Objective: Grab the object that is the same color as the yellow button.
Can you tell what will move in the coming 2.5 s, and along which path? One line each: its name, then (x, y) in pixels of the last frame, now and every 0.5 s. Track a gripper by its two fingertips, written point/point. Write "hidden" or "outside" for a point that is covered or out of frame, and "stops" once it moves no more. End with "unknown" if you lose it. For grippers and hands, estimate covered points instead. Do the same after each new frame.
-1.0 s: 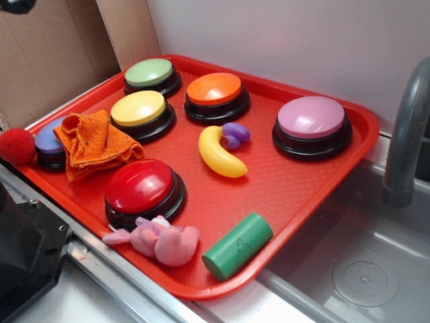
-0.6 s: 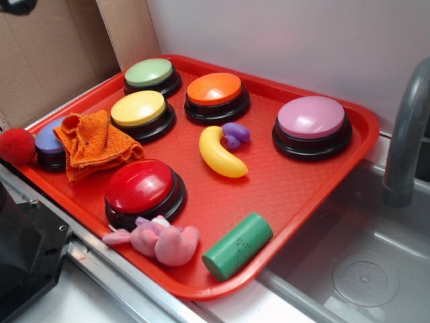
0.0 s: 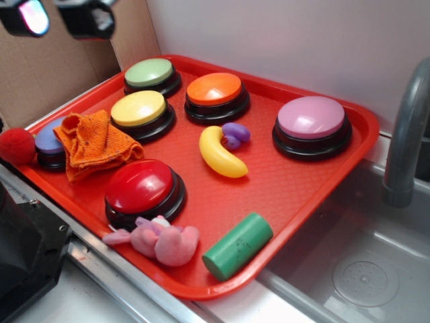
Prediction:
yellow toy banana: (219, 154) (219, 154) (219, 154) (217, 155) (210, 153) (198, 145)
robot's right gripper: (46, 39)/(99, 38) (121, 73)/(176, 64) (170, 121)/(223, 116) (185, 155)/(236, 150) (194, 161)/(229, 158) (188, 159)/(220, 158)

